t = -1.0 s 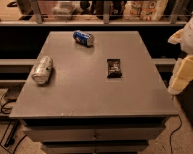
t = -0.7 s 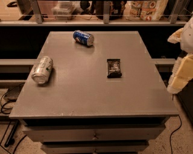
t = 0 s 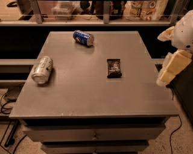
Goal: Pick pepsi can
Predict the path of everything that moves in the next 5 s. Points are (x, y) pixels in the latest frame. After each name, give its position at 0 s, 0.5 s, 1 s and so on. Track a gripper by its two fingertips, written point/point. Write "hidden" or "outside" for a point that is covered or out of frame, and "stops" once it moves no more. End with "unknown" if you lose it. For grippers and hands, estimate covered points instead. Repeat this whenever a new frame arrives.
robot gripper: (159, 83)/(158, 38) (154, 82)/(154, 38) (149, 80)/(150, 36) (137, 73)/(142, 33) (116, 60)/(130, 28) (106, 53)/(124, 24) (97, 50)/(116, 25) (91, 49)/(110, 25) (75, 45)/(93, 25) (80, 47)/(99, 27) (90, 51)/(109, 29)

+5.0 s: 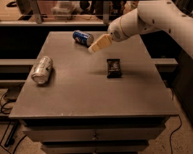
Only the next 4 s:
blue pepsi can: (84, 38) (84, 38) (84, 38) (84, 38) (84, 38) (84, 38) (82, 38) (81, 35) (81, 26)
robot gripper: (90, 51)/(109, 29) (89, 50)/(108, 29) (88, 49)/(107, 30) (85, 47)/(103, 31) (77, 45)/(95, 31) (74, 45)/(90, 32) (73, 44)/(86, 33) (75, 39)/(85, 31) (77, 30)/(85, 21)

